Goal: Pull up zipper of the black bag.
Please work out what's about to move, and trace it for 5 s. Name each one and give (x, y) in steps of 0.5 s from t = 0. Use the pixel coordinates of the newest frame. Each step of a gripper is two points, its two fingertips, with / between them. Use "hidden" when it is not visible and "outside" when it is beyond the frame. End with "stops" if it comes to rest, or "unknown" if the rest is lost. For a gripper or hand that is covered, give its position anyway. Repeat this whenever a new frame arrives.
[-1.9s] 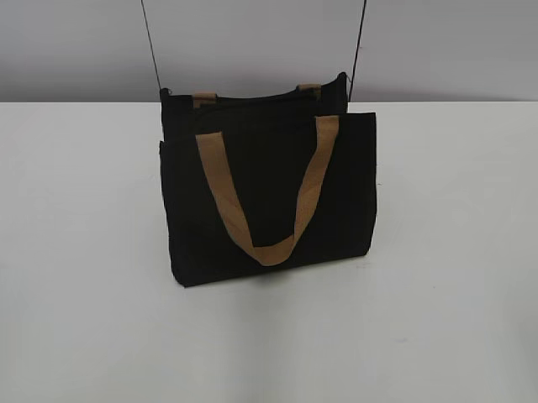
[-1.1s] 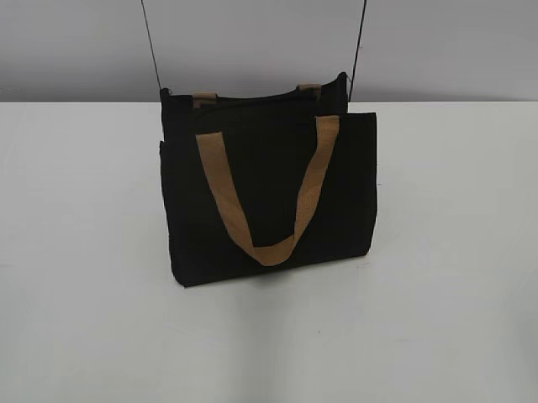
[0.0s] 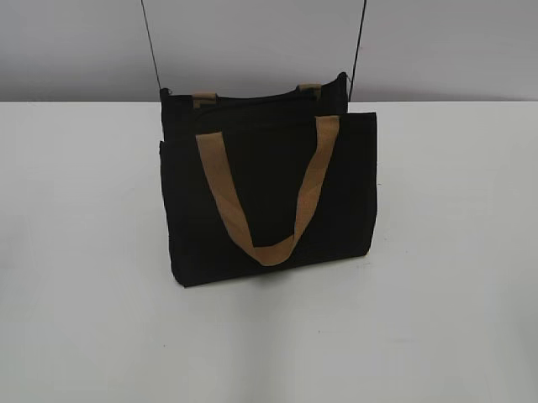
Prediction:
metal zipper pull with ring: hidden hidden hidden hidden hidden hidden hidden hidden (142, 115) (150, 77) (169, 96)
robot's left gripper: outside outside outside (52, 142)/(90, 164) (138, 186)/(154, 214) (183, 185)/(193, 206) (186, 198)/(189, 203) (187, 198)/(188, 201) (181, 161)/(182, 163) (149, 92)/(150, 93) (112, 42)/(113, 44)

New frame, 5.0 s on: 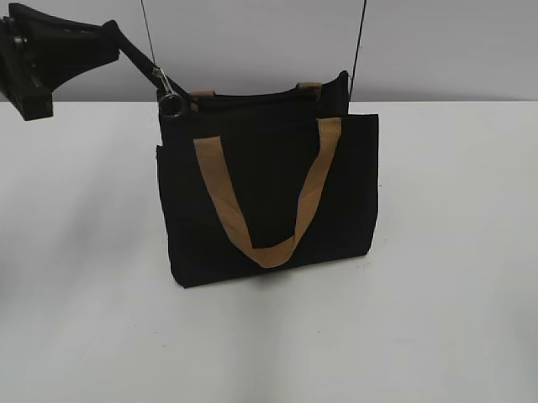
metal zipper pull with ring: (169, 96) (170, 97) (169, 96) (169, 96) (169, 96) (169, 96) (166, 96) (161, 96) (155, 95) (158, 92) (163, 91)
robot's right gripper: outside outside outside (398, 77)/(437, 41) (215, 103)/(256, 73) (164, 100)/(204, 74) (155, 130)/(190, 105) (145, 128)/(178, 104) (156, 122)/(167, 114) (159, 108)/(167, 104) (165, 104)/(171, 101)

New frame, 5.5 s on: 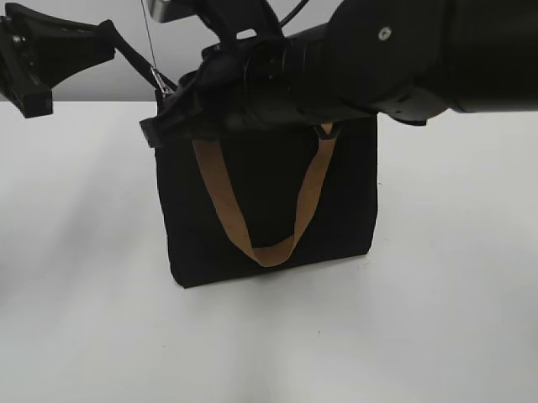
black tote bag with tan handles: (266, 181) (271, 178) (271, 173) (271, 171) (271, 170) (267, 174) (259, 179) (259, 184) stops
metal zipper pull with ring: (168, 91) (212, 85) (256, 86) (296, 82) (336, 78) (338, 80) (320, 98) (316, 107) stops
robot's left gripper: (108, 41)/(109, 43) (109, 41)/(110, 42) (100, 22)/(101, 24) (95, 21)/(97, 22) (95, 21)/(96, 22) (94, 19)/(96, 21) (91, 17)/(93, 19) outside/(94, 18) outside/(19, 32) outside/(14, 122) outside/(35, 168)
robot's right gripper: (178, 106)/(178, 106) (231, 95)/(231, 95) (273, 95)/(273, 95) (342, 78)/(342, 78) (364, 79)/(364, 79) (357, 79)/(359, 79) (325, 76)/(367, 76) (324, 75)/(368, 75) (325, 75)/(368, 75) (376, 89)/(420, 88) (482, 111)/(531, 109)

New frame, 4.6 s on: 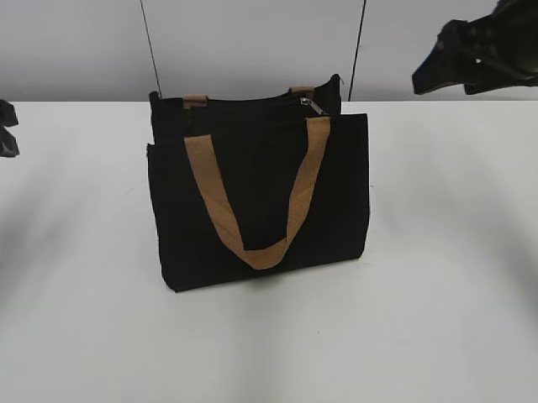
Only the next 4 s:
robot's left gripper: outside/(16, 143) (1, 164)/(39, 162) outside/(32, 137) outside outside outside stops
robot's right gripper: (414, 86)/(460, 85) (504, 124)/outside outside outside outside stops

